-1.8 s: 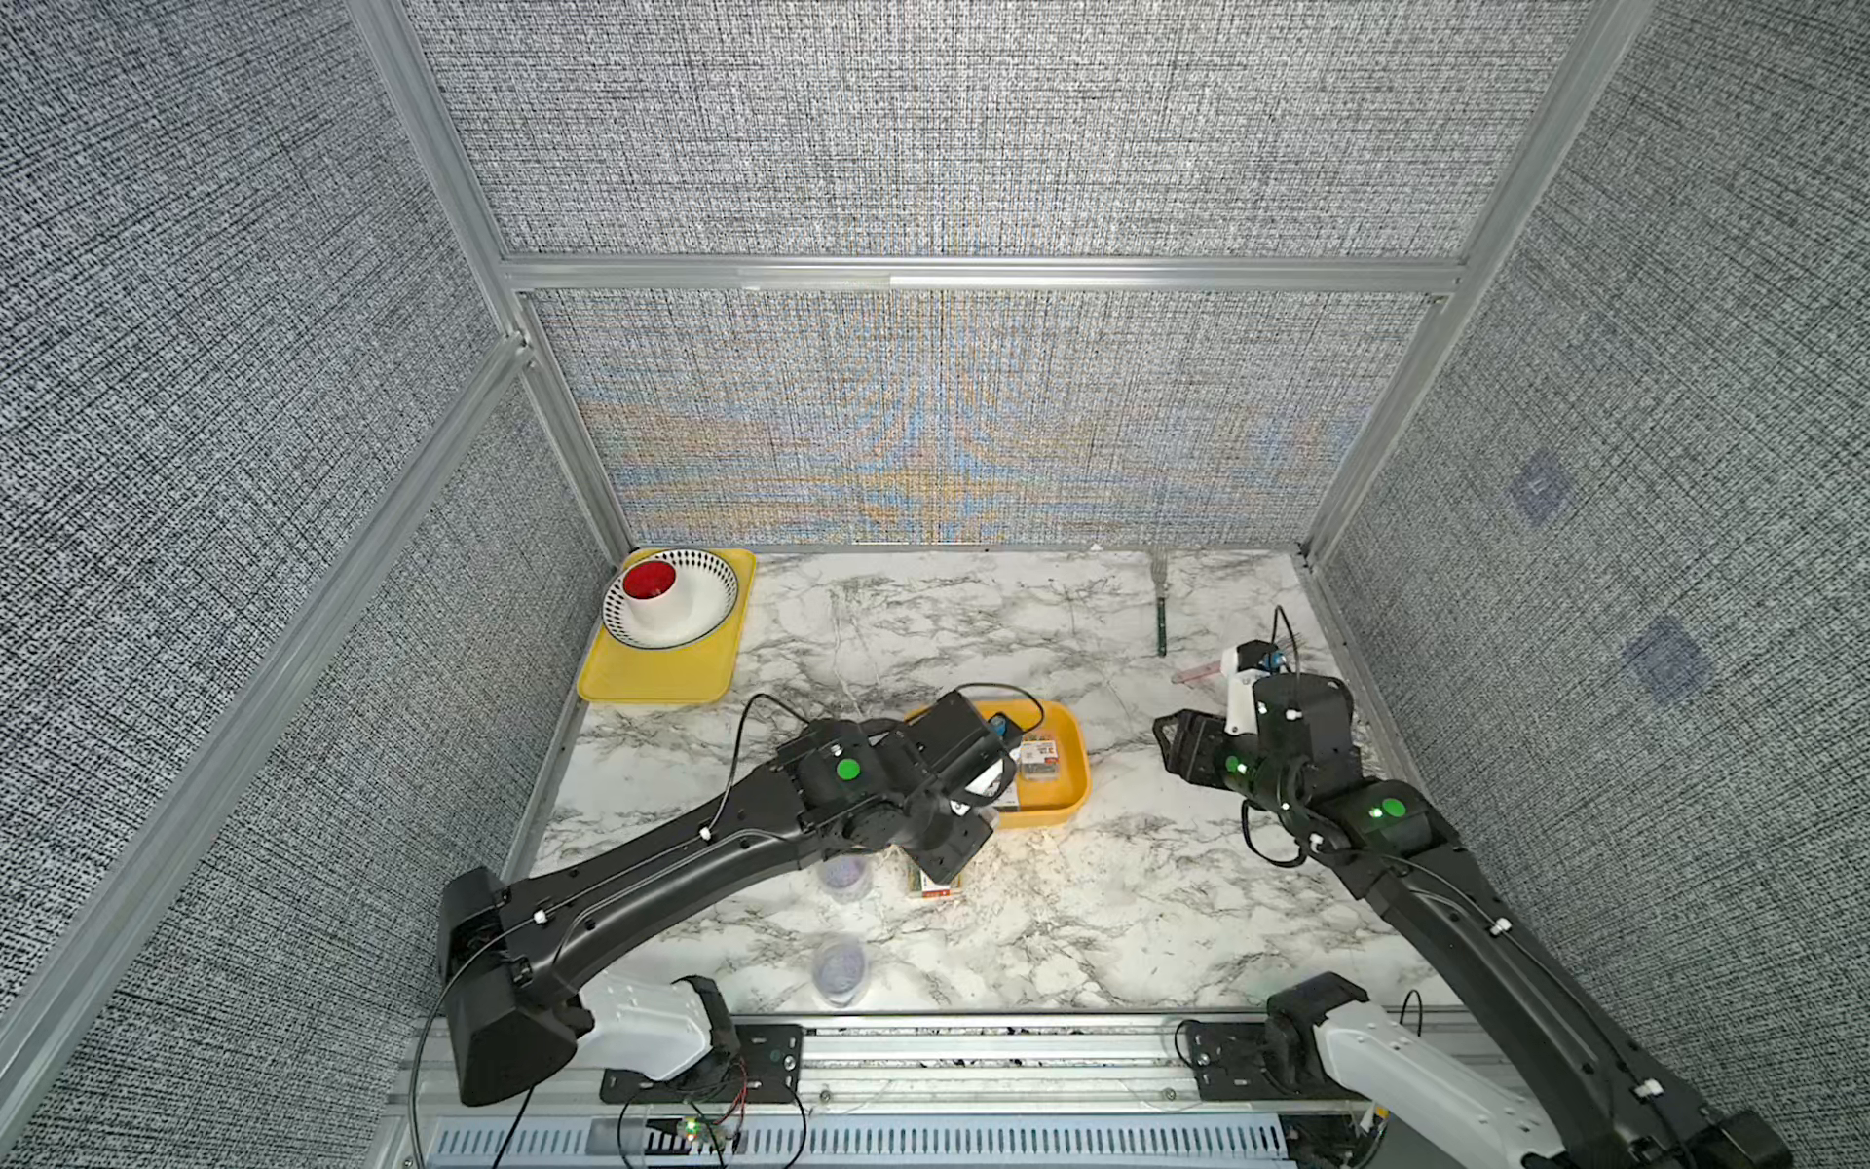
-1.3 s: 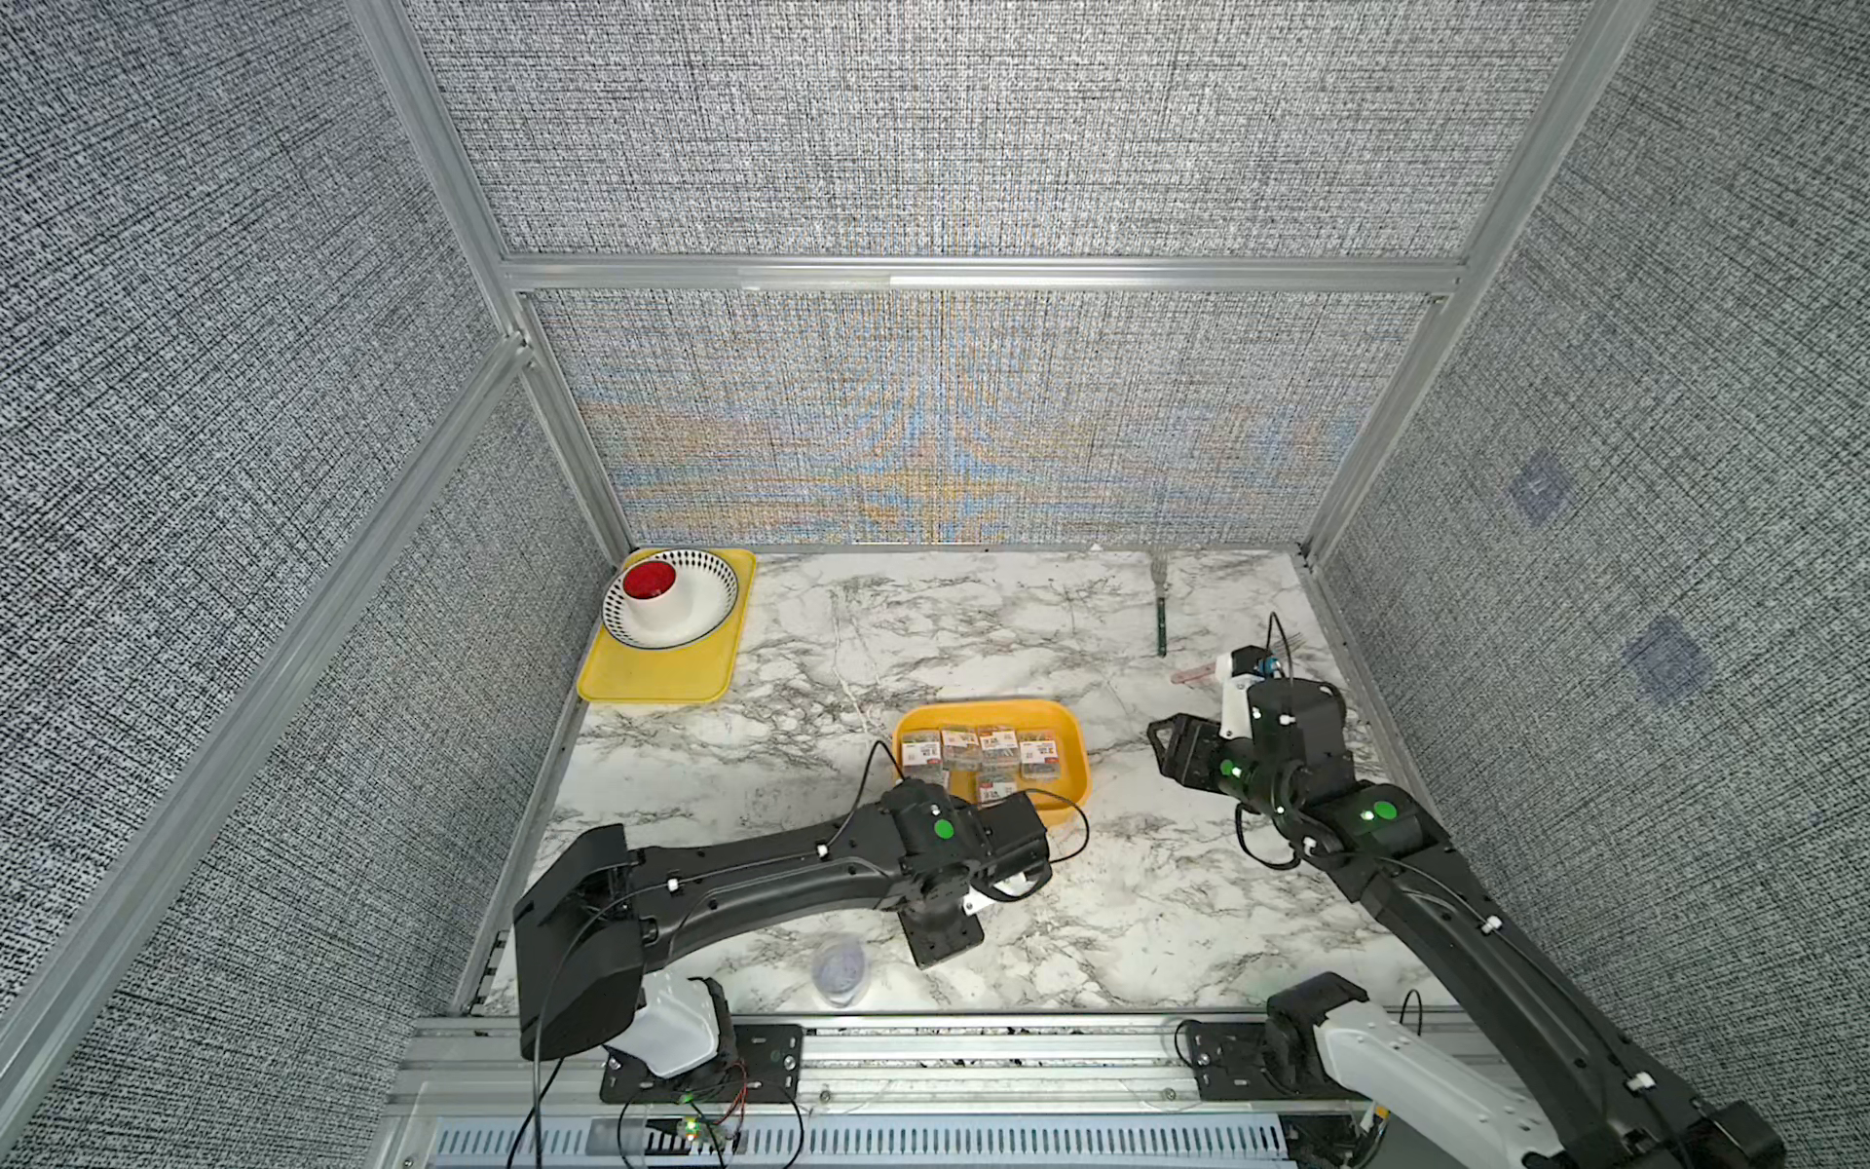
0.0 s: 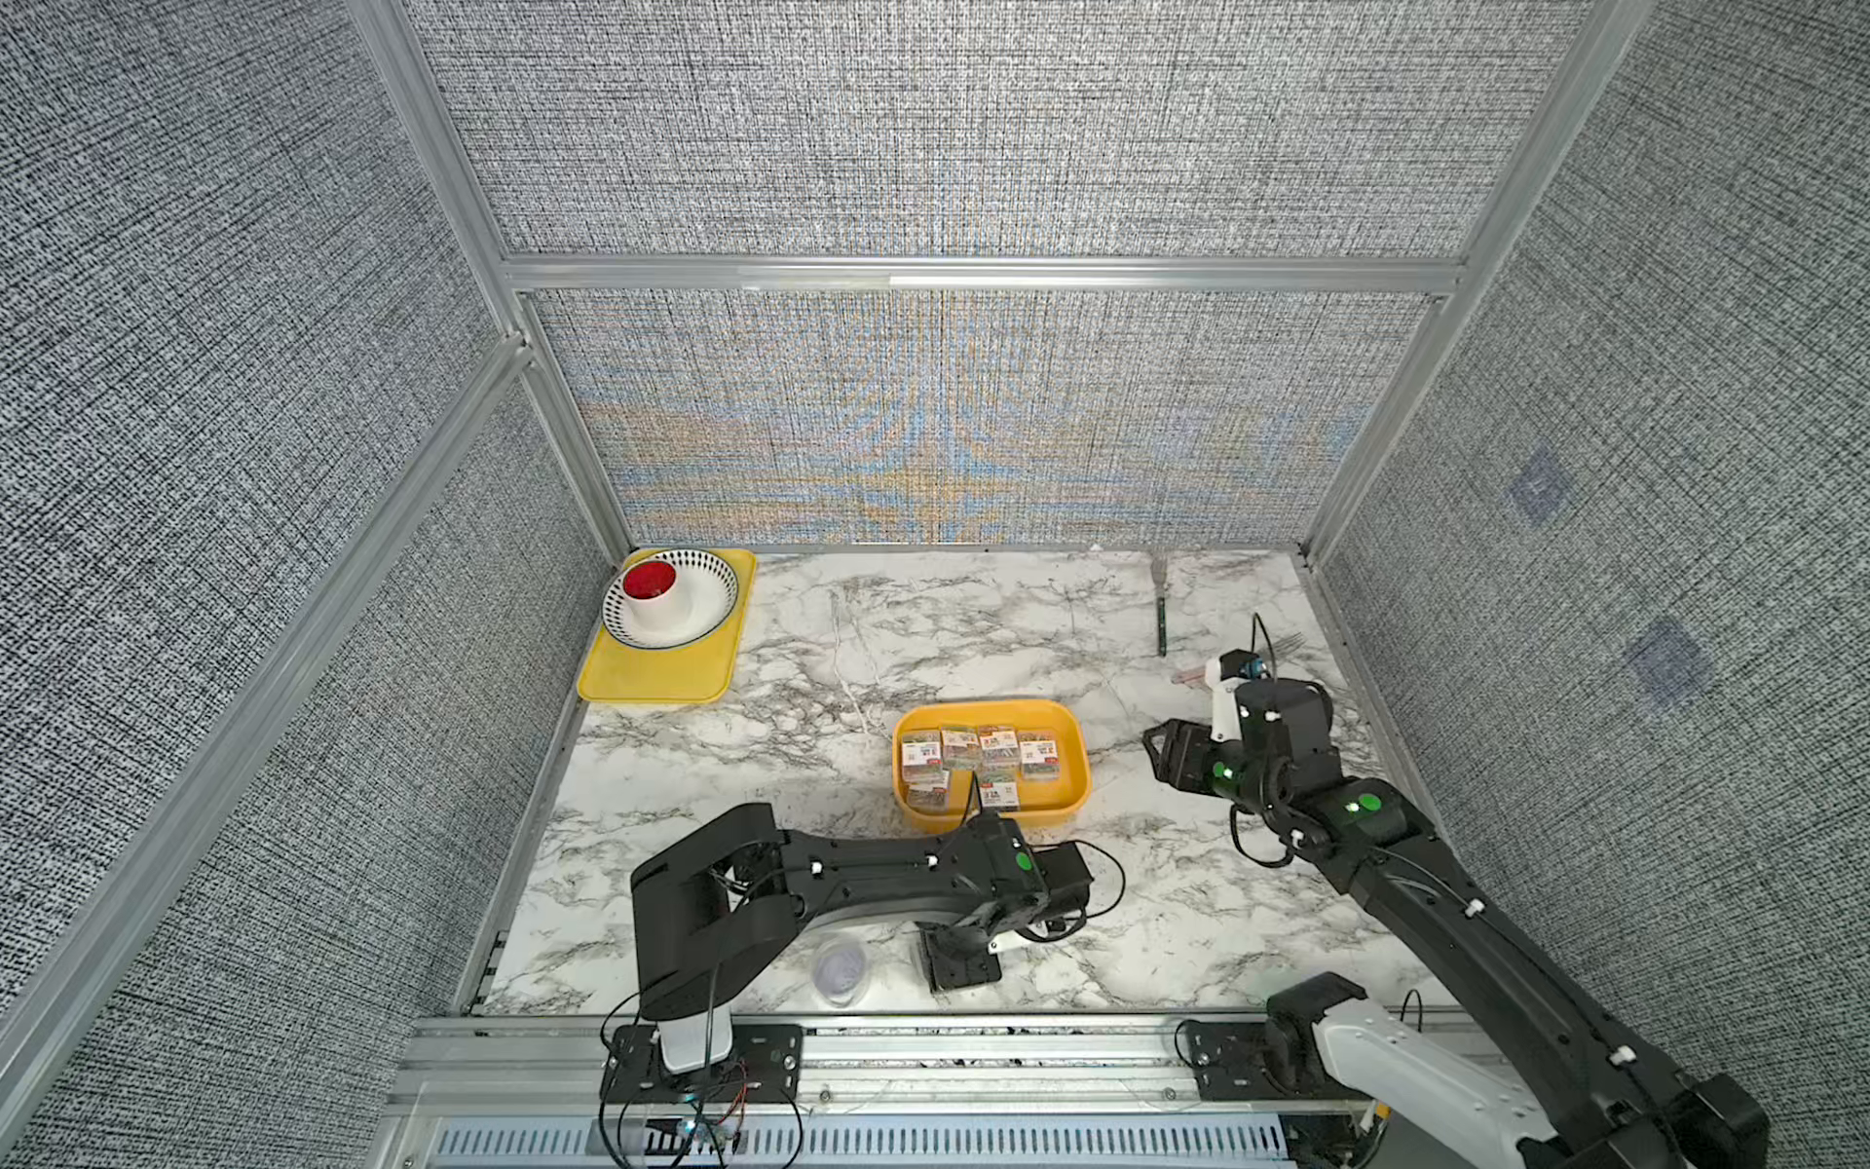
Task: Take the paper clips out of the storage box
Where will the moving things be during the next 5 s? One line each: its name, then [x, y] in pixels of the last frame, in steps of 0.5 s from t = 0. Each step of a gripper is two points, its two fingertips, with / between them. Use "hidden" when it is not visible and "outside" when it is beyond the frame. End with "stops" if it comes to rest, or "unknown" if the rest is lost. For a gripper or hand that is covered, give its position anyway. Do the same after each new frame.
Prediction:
robot's left gripper: [935, 937]/[944, 982] [932, 940]/[940, 987] [933, 935]/[942, 988] [945, 916]/[954, 976] [963, 804]/[991, 872] [763, 733]/[833, 752] [728, 756]/[798, 759] [730, 767]/[800, 770] [717, 776]/[788, 781] stops
robot's right gripper: [1145, 736]/[1190, 744] [1146, 736]/[1191, 744] [1146, 736]/[1192, 743] [1148, 734]/[1194, 743] [1157, 711]/[1203, 720] [1125, 725]/[1171, 730] [1034, 742]/[1079, 736] [1001, 750]/[1045, 738] [977, 738]/[1024, 726] [1013, 767]/[1060, 755] [1023, 772]/[1071, 762]

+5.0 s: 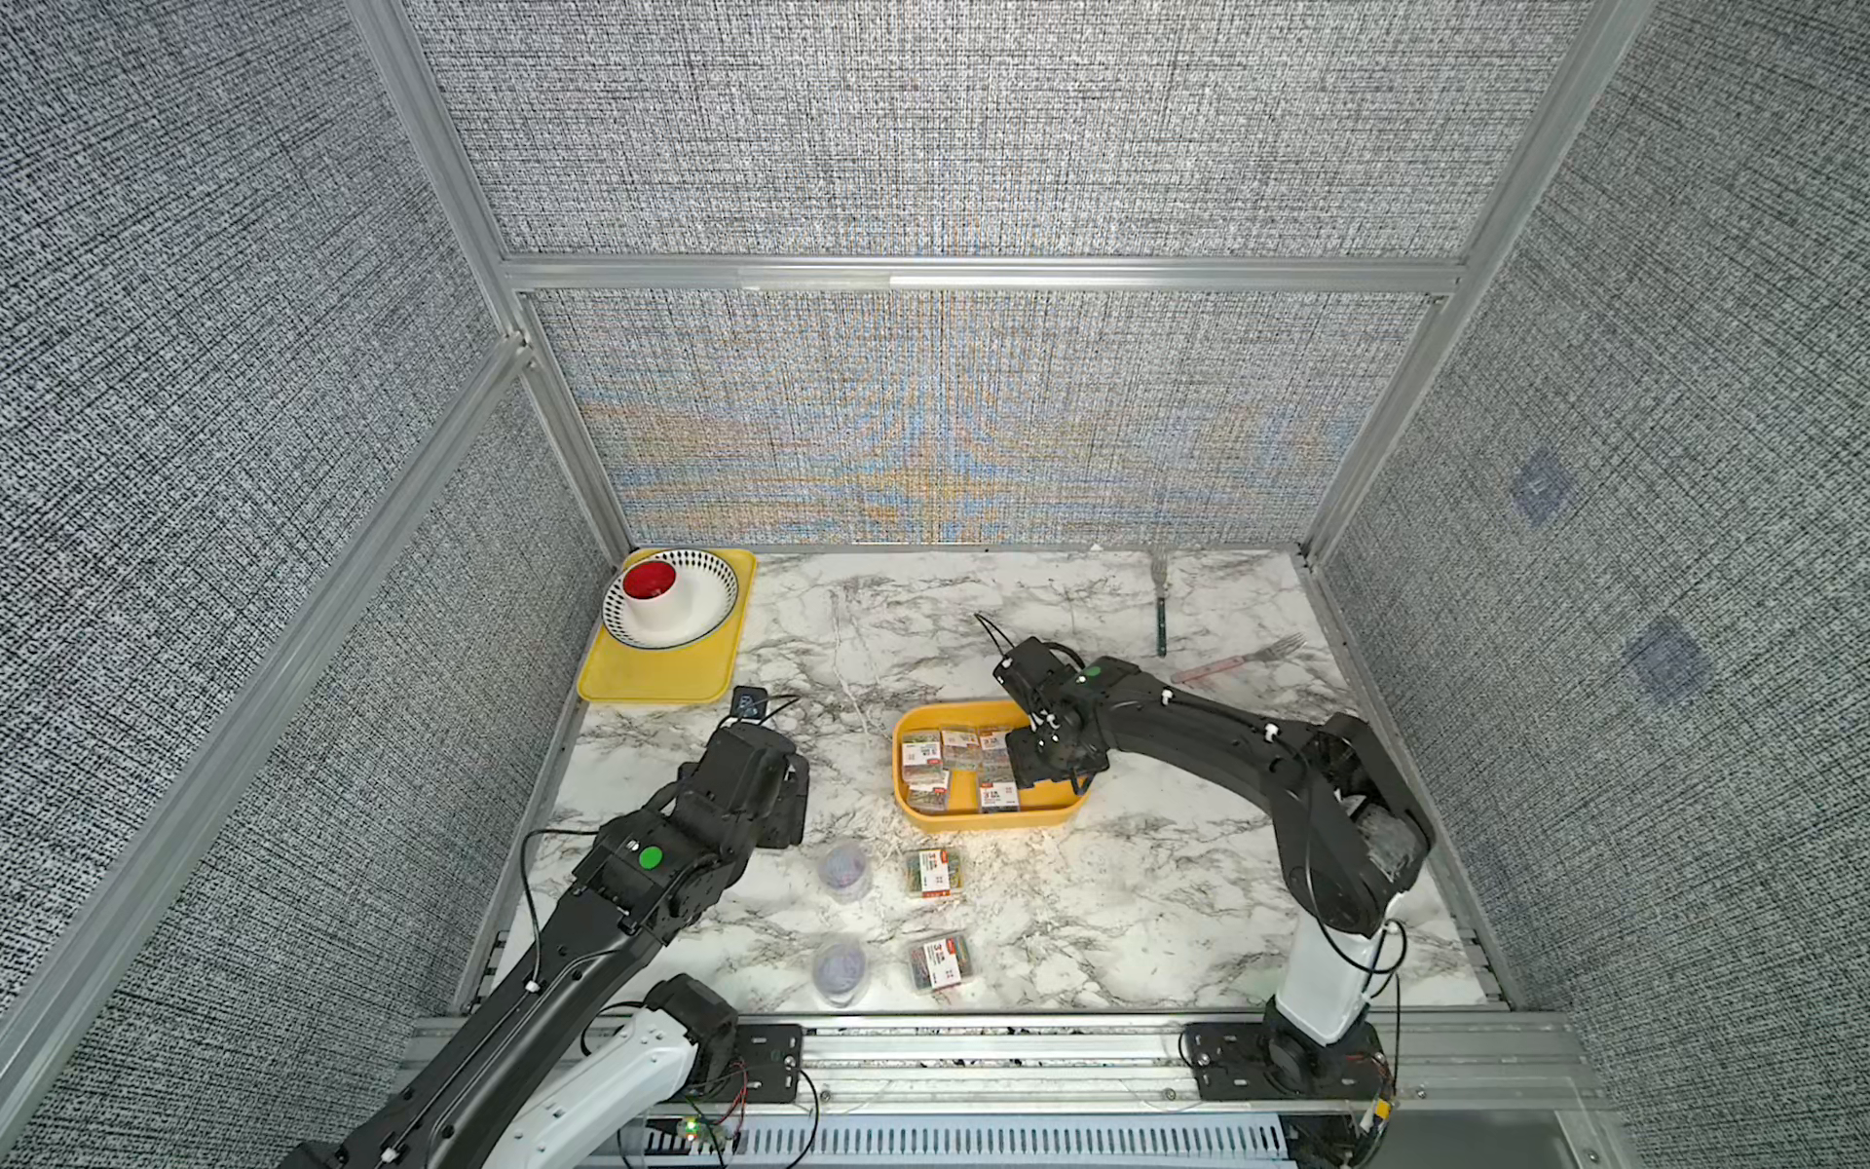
clear paper clip box: hidden hidden hidden hidden [1037, 696] [1020, 818] [1011, 868] stops
robot's right gripper: [1023, 772]/[1071, 762] [1022, 767]/[1065, 758] [1032, 763]/[1064, 757] [1031, 724]/[1066, 718] [1041, 727]/[1074, 706] [1038, 846]/[1050, 803] [1028, 893]/[1030, 851] [1039, 891]/[1040, 850] [1042, 894]/[1042, 854] [1034, 888]/[1034, 848] [1039, 891]/[1041, 834]

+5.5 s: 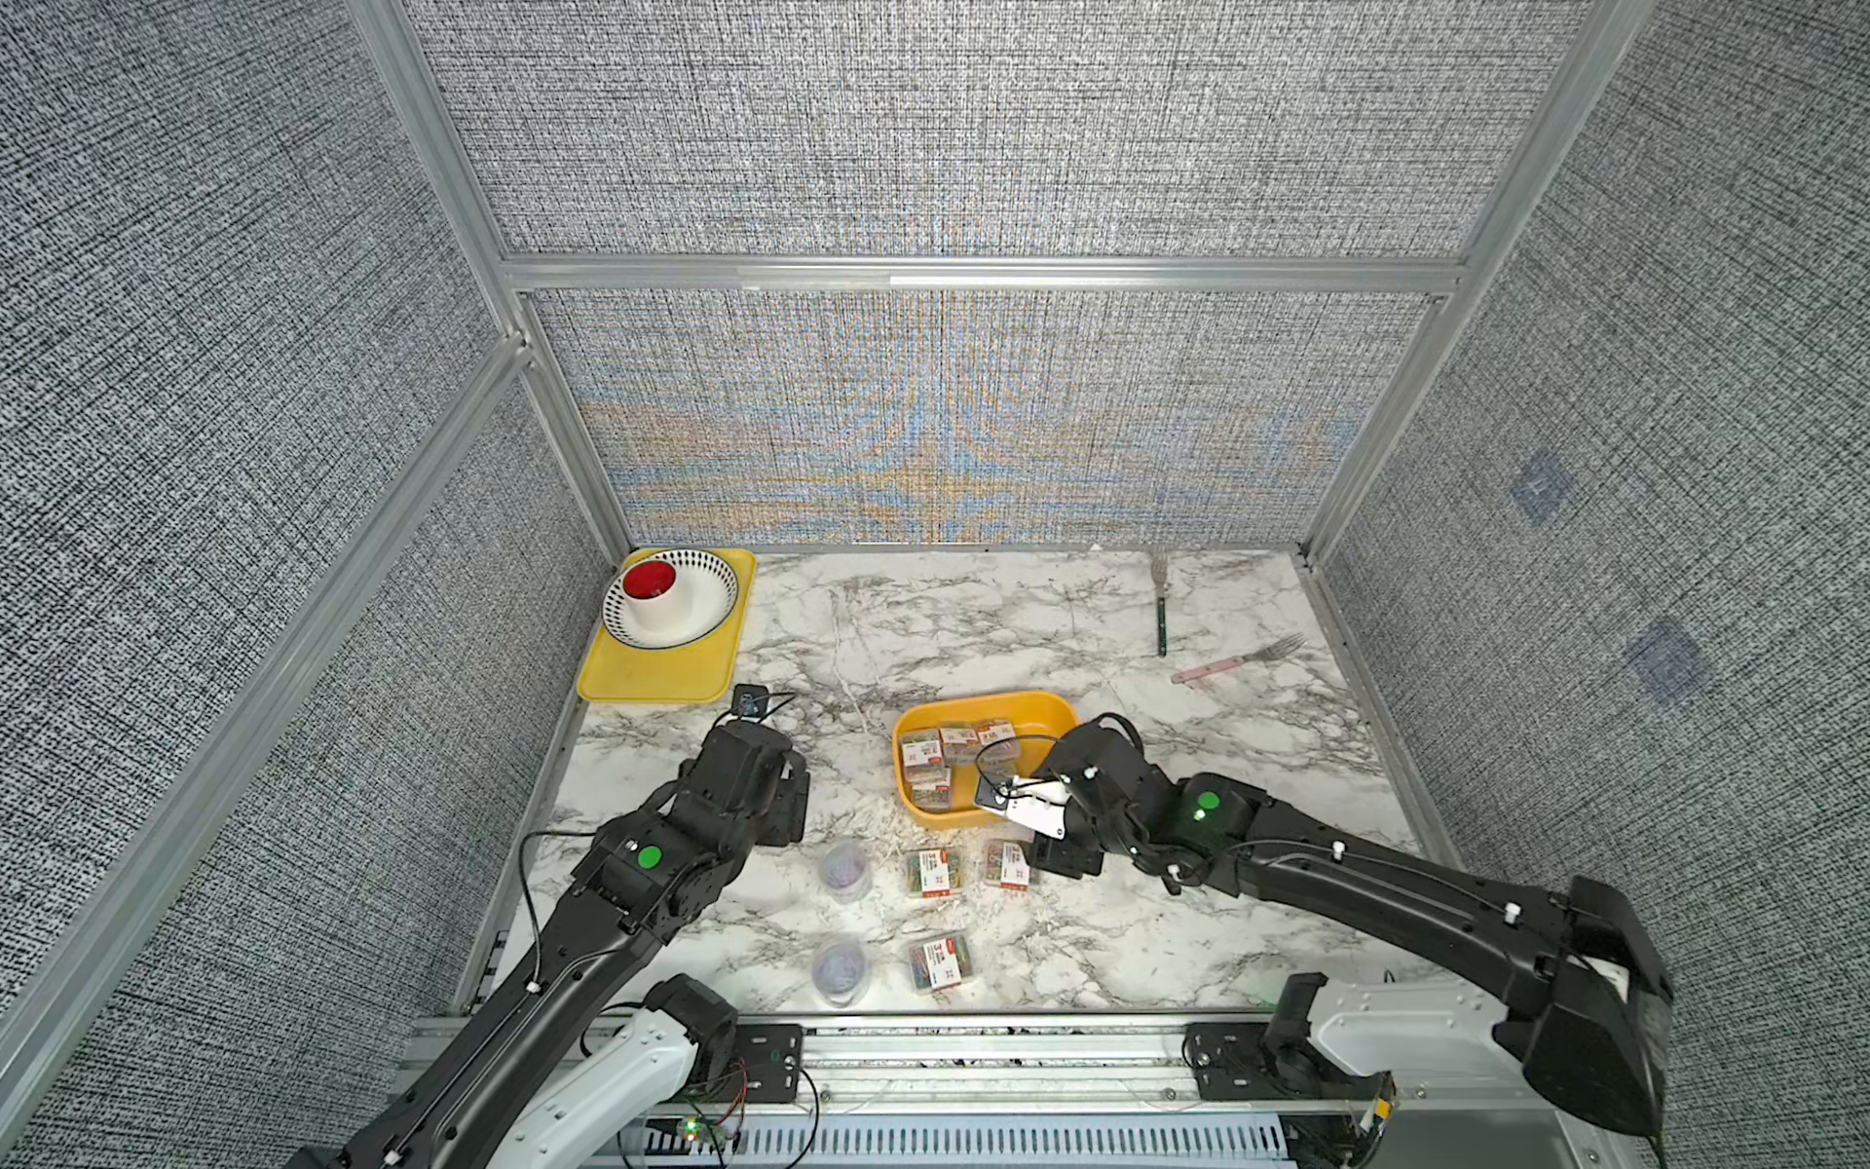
robot's left gripper: [722, 773]/[792, 781] [729, 777]/[793, 783] [816, 760]/[865, 766] [966, 715]/[1015, 726] [983, 725]/[1030, 735] [973, 732]/[1021, 741] [985, 736]/[1032, 742] [993, 741]/[1037, 746] [1009, 723]/[1045, 728] [989, 698]/[1028, 712] [972, 759]/[1008, 784]
robot's right gripper: [1022, 842]/[1034, 781] [1022, 768]/[1064, 730] [1071, 741]/[1119, 721] [1116, 727]/[1167, 714] [1126, 723]/[1178, 711] [1128, 740]/[1178, 729] [1129, 740]/[1179, 729] [1127, 742]/[1175, 730] [1126, 742]/[1173, 731] [1126, 734]/[1172, 725] [1128, 709]/[1174, 702]

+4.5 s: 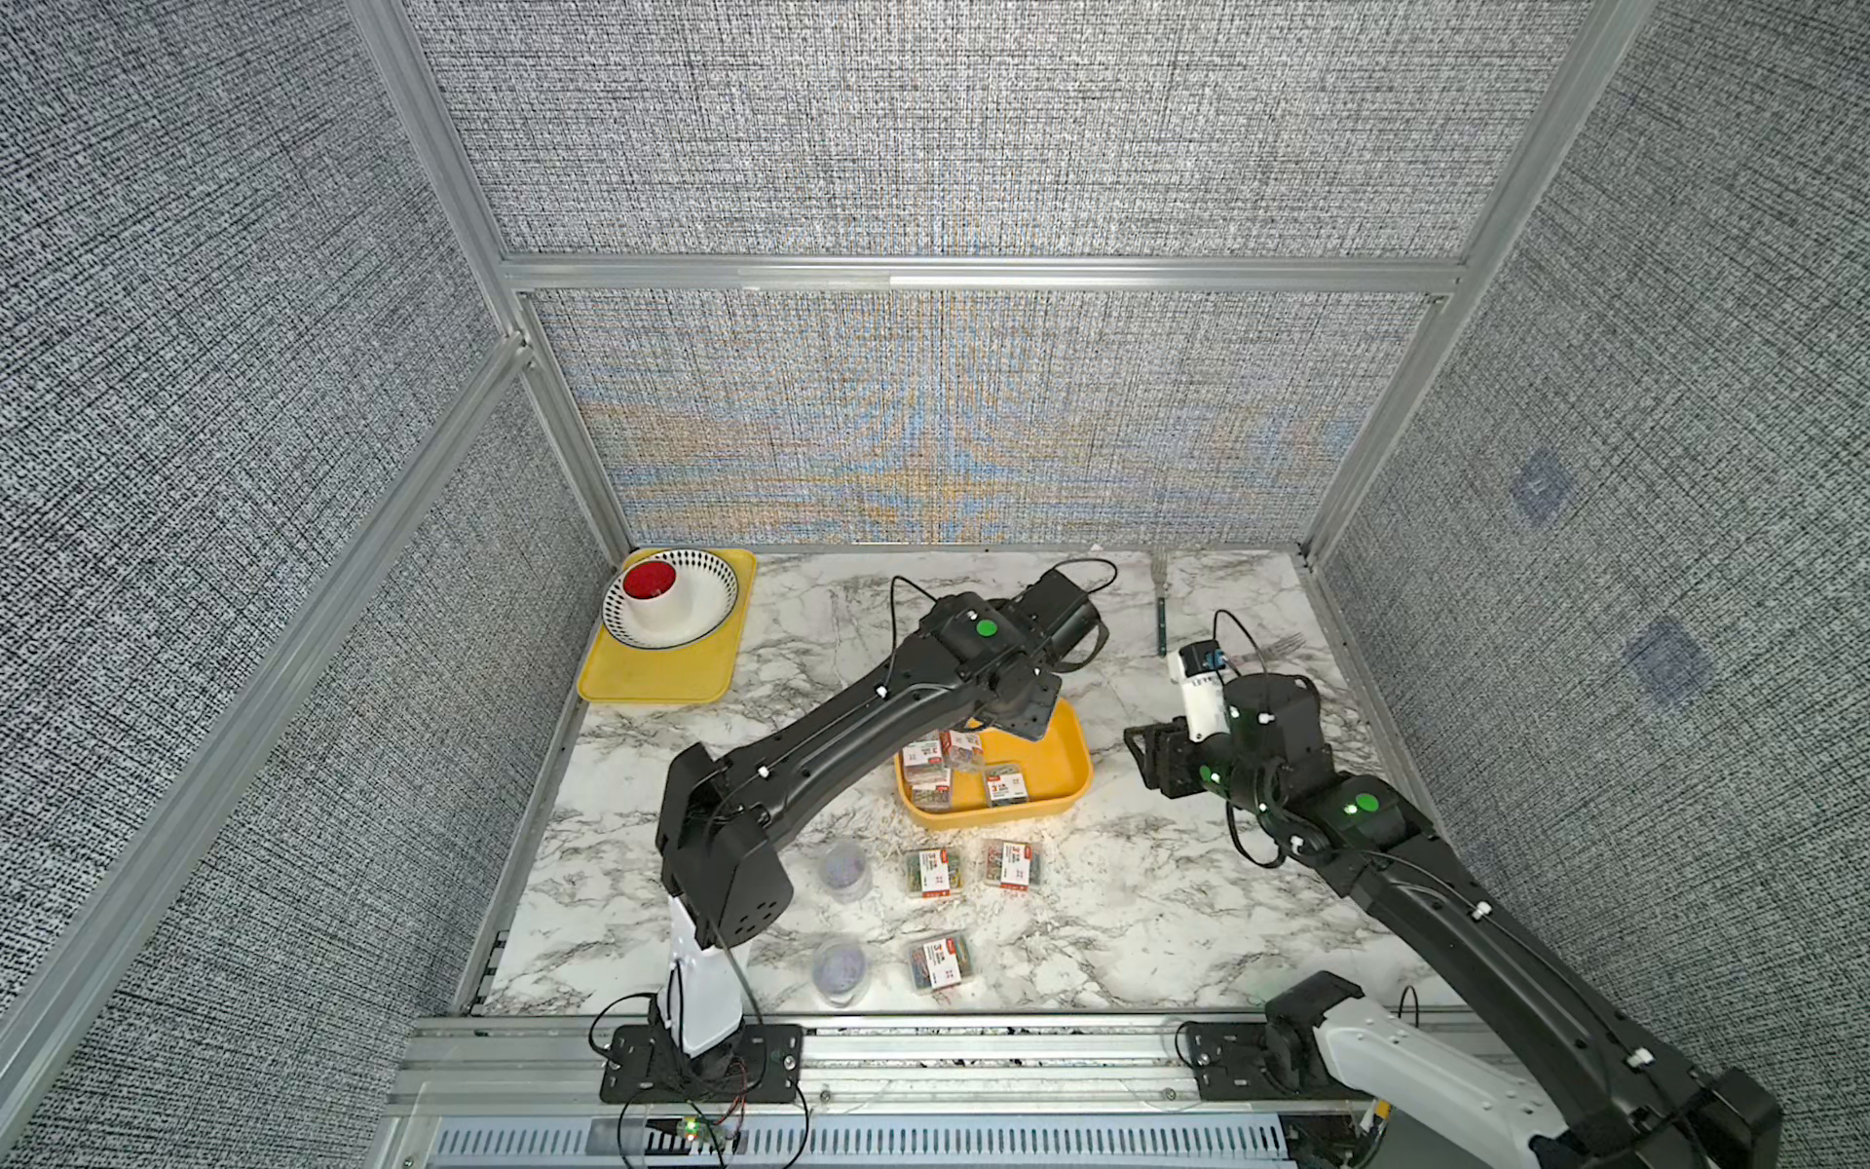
robot's left gripper: [989, 698]/[1028, 712] [972, 759]/[1008, 784] [1007, 890]/[1032, 930] [1026, 928]/[1045, 971] [1015, 926]/[1031, 969] [1010, 925]/[1026, 968] [1010, 928]/[1026, 971] [1010, 932]/[1029, 983] [1027, 885]/[1050, 941] [874, 745]/[932, 793] [721, 743]/[800, 760]
robot's right gripper: [1126, 734]/[1172, 725] [1128, 709]/[1174, 702] [1155, 690]/[1205, 688] [1165, 691]/[1215, 689] [1162, 696]/[1213, 695] [1160, 698]/[1210, 697] [1158, 699]/[1208, 698] [1154, 697]/[1209, 697] [1150, 690]/[1205, 689] [1132, 696]/[1184, 695] [1074, 704]/[1116, 701]

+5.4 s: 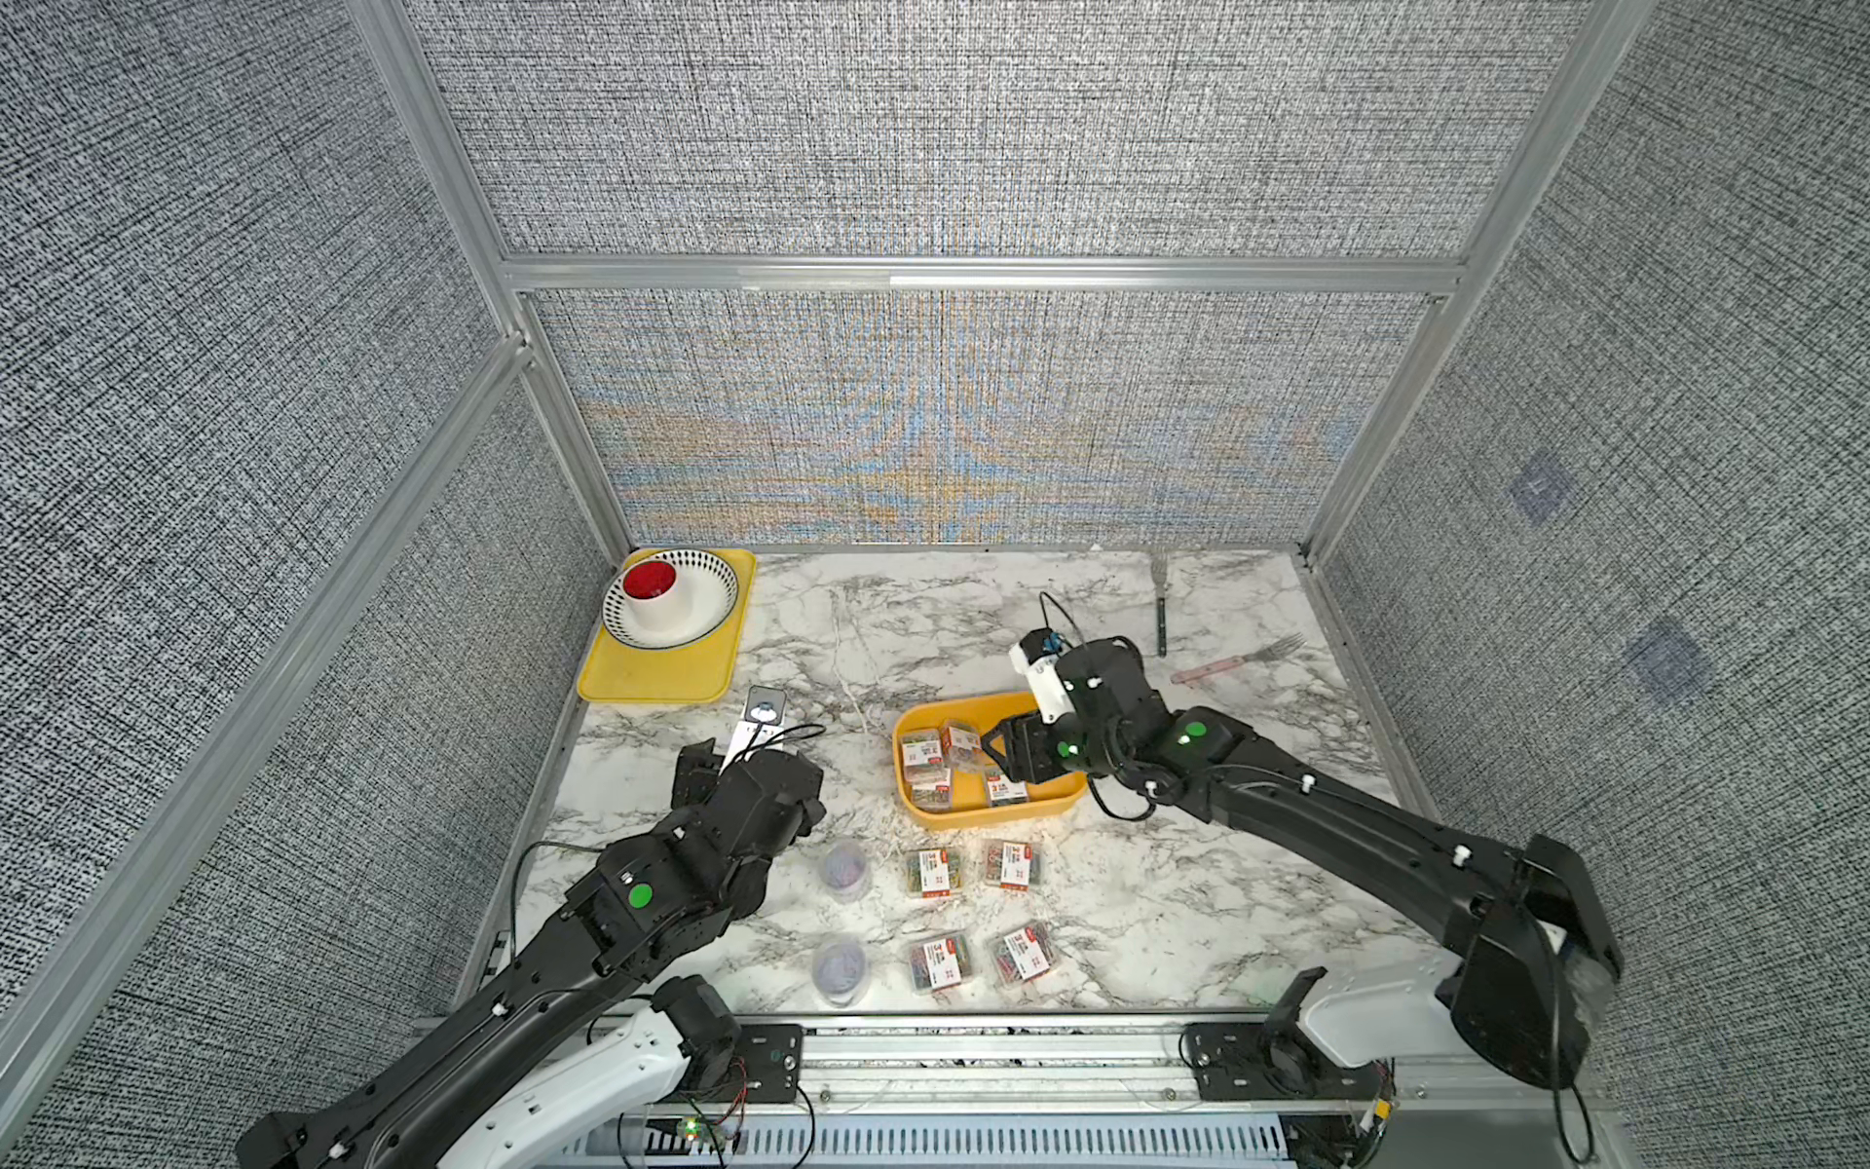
clear paper clip box: [961, 745] [961, 745] [961, 745] [961, 745] [963, 743] [970, 725] [997, 707] [1057, 792] [1094, 863] stops
robot's right gripper: [984, 741]/[1025, 728] [962, 755]/[1010, 744] [954, 743]/[1001, 738] [944, 743]/[990, 742] [948, 745]/[988, 746] [949, 741]/[979, 741] [995, 708]/[1024, 689] [1072, 815]/[1082, 772] [1110, 893]/[1111, 850] stops

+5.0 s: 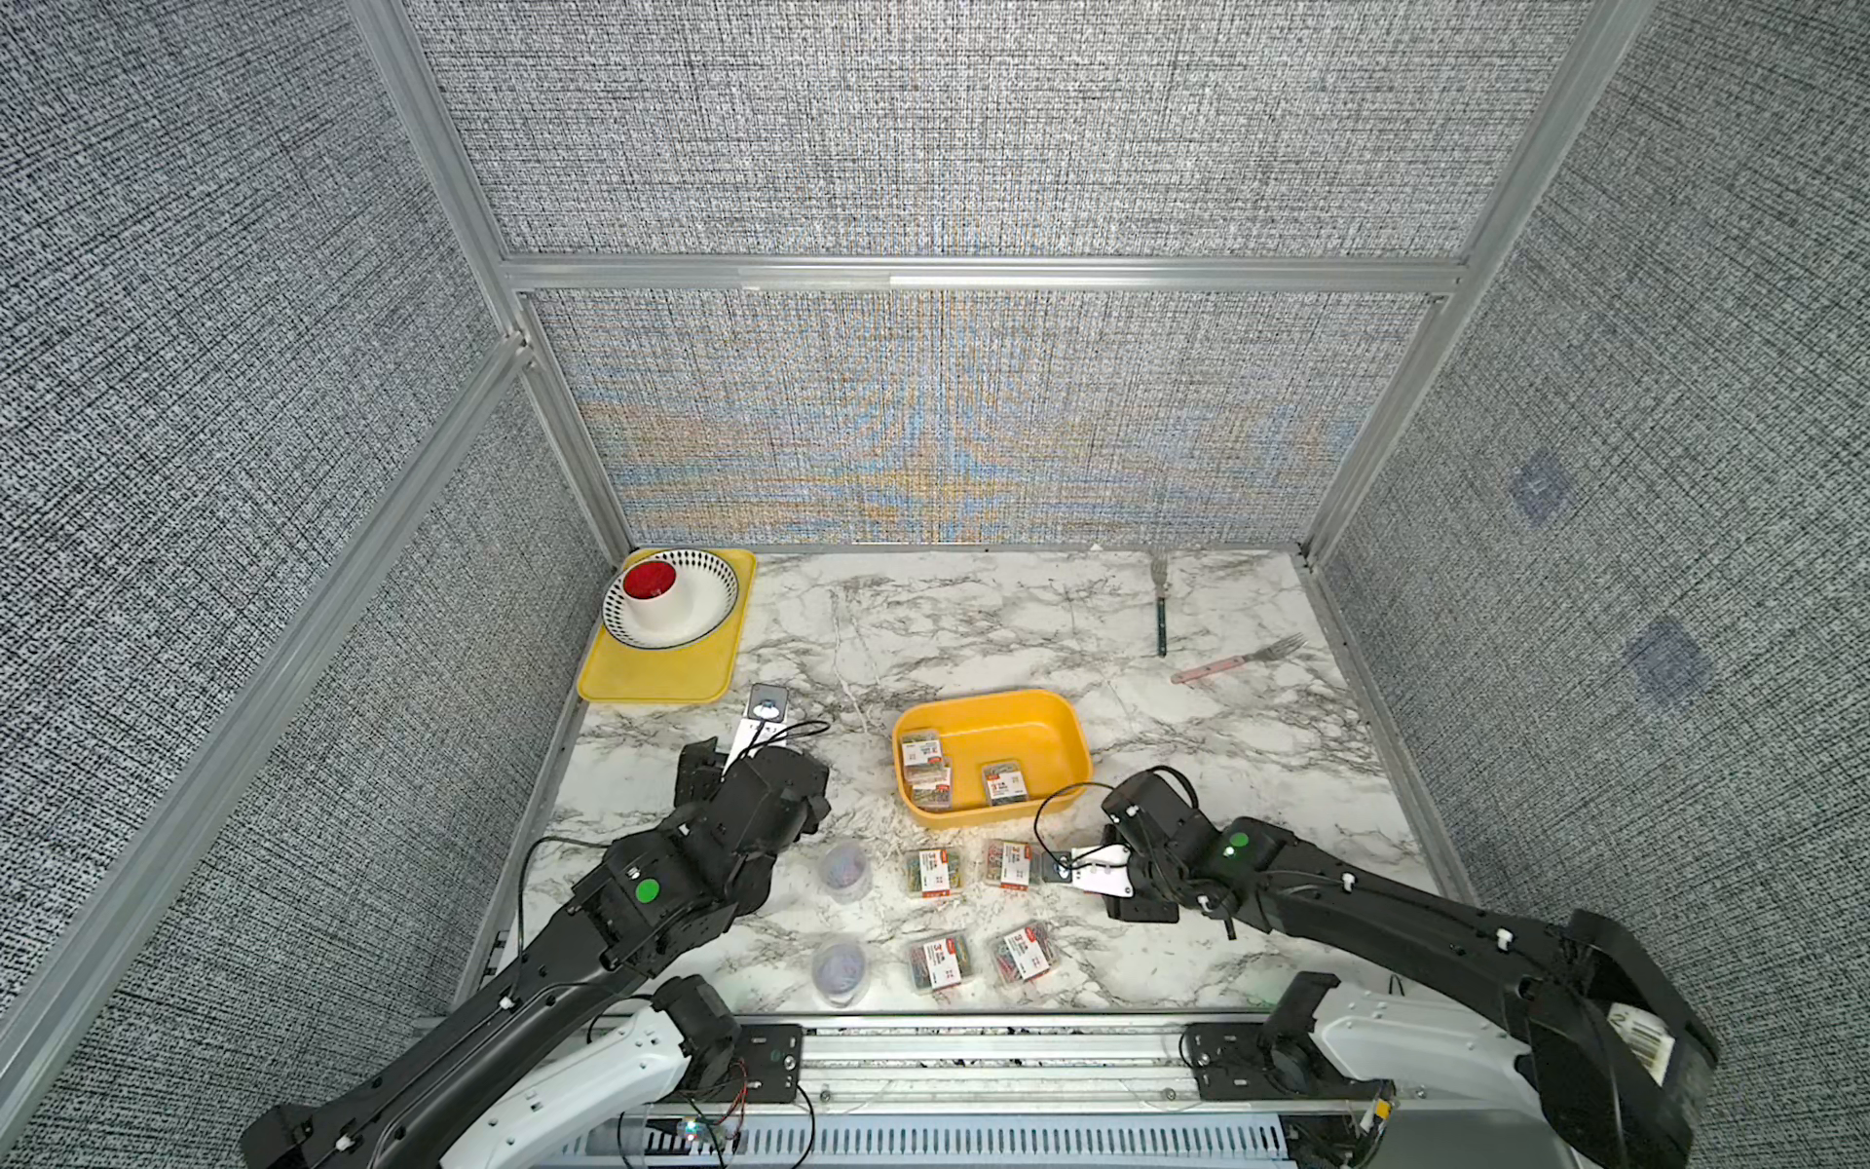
robot's left gripper: [718, 743]/[802, 755] [718, 743]/[801, 755] [722, 744]/[804, 757] [841, 744]/[896, 764] [964, 767]/[1012, 777] [928, 756]/[979, 760] [912, 762]/[961, 761] [908, 761]/[961, 755] [902, 762]/[956, 753] [913, 755]/[953, 748] [918, 745]/[955, 739]
robot's right gripper: [1105, 897]/[1103, 850] [1104, 891]/[1103, 828] [1064, 816]/[1087, 755] [1092, 721]/[1144, 699] [1153, 710]/[1210, 704] [1158, 716]/[1215, 711] [1154, 720]/[1209, 715] stops

